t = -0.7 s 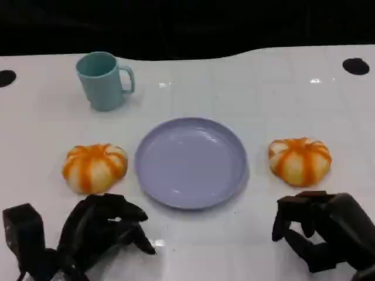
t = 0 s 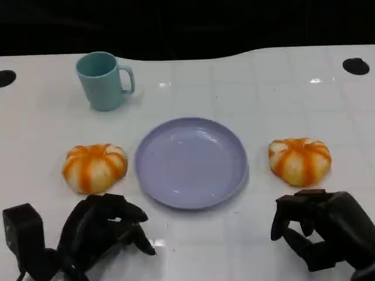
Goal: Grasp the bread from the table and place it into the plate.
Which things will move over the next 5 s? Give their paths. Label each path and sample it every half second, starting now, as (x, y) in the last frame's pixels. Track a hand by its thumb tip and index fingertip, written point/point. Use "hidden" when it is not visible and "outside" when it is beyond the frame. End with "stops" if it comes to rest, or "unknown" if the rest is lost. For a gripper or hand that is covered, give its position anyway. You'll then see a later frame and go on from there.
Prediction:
orange striped bread roll: (299, 162) (299, 162) (299, 162) (299, 162) (299, 162) (299, 162) (299, 162) (299, 160) (297, 156) (296, 152) (266, 149)
right black robot hand: (283, 229)/(273, 239) (279, 223)/(266, 223) (282, 204)/(268, 181) (295, 192)/(283, 142) (300, 193)/(285, 130) (299, 191)/(281, 131) (296, 189)/(277, 134) (292, 187)/(275, 139) (289, 182)/(276, 143) (287, 177)/(277, 148) (259, 175)/(248, 146)

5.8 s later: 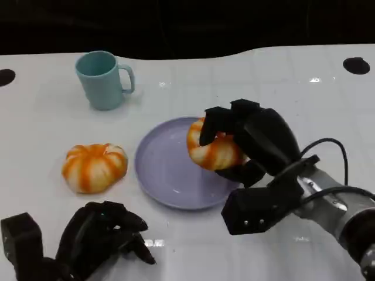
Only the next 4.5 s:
orange striped bread roll: (218, 144) (212, 149) (198, 163) (197, 169) stops
left black robot hand: (155, 263)/(146, 228) (156, 263)/(148, 228) (158, 262)/(150, 227) (159, 262)/(151, 227) (159, 261)/(152, 227) (160, 261)/(153, 226) (161, 260)/(154, 225) (160, 260)/(153, 224) (156, 259)/(149, 224) (156, 259)/(149, 224)
right black robot hand: (215, 170)/(202, 144) (210, 174)/(191, 142) (199, 173)/(179, 128) (202, 171)/(182, 118) (214, 173)/(199, 121) (244, 198)/(230, 169) (273, 223)/(260, 217) (291, 238)/(279, 246) (288, 234)/(277, 240) (288, 233)/(277, 239)

